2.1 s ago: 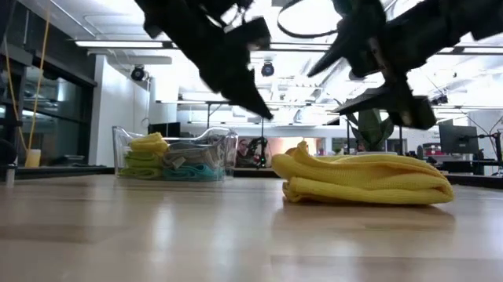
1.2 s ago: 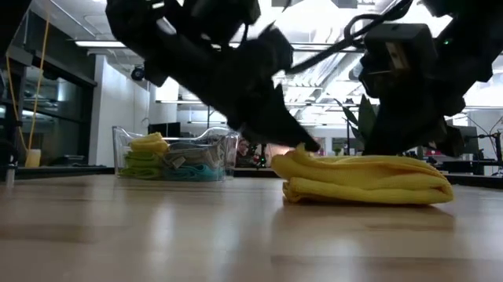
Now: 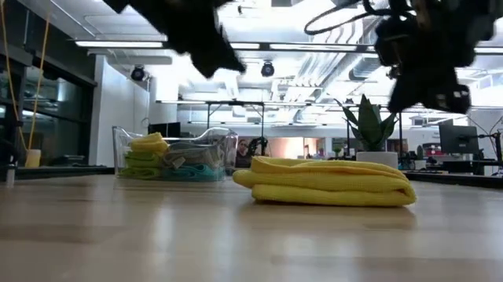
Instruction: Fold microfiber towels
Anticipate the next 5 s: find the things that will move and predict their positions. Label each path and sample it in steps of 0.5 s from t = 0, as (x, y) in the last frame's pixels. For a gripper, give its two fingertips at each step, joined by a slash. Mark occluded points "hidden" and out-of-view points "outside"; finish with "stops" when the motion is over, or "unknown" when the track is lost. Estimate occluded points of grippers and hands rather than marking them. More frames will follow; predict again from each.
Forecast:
yellow microfiber towel: (325, 183) (325, 183) (325, 183) (298, 150) (271, 117) (244, 85) (212, 88) (187, 98) (186, 136) (203, 132) (214, 136)
clear plastic bin of towels: (174, 155) (174, 155) (174, 155) (174, 155) (174, 155) (174, 155) (174, 155) (176, 155) (186, 155) (193, 156) (193, 156)
robot's left gripper: (242, 80)/(242, 80) (202, 20)/(202, 20) (193, 2)/(193, 2) outside outside outside stops
robot's right gripper: (393, 113)/(393, 114) (349, 126)/(348, 151) (341, 184)/(332, 196) (352, 209)/(349, 209) (341, 158)/(341, 159) (268, 69)/(268, 69) (211, 51)/(211, 51) (197, 81)/(197, 81) (192, 123)/(192, 123) (213, 118)/(213, 118) (226, 128)/(226, 128)

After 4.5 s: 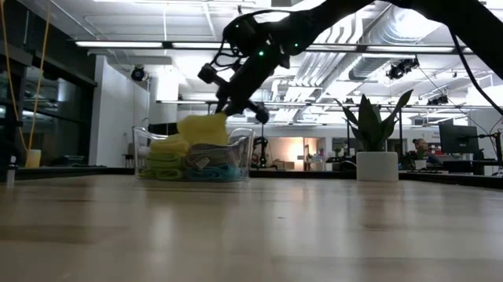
yellow microfiber towel: (203, 132) (214, 136) (221, 139) stops
robot's left gripper: outside outside outside outside outside outside outside outside outside (127, 42)/(127, 42) (127, 43)/(127, 43)
robot's right gripper: (213, 118)/(213, 118) (226, 128)/(226, 128) (233, 137)/(233, 137) (232, 136)/(237, 139) (239, 109)/(251, 115) (219, 129)/(221, 131) (224, 91)/(224, 91) (241, 24)/(241, 24) outside outside outside

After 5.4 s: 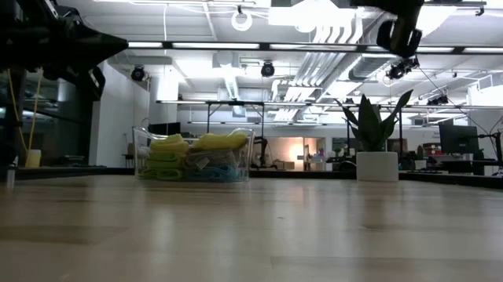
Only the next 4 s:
robot's right gripper: outside (384, 28)/(384, 28) (393, 35)/(393, 35) (386, 73)/(386, 73) (385, 95)/(385, 95) stops

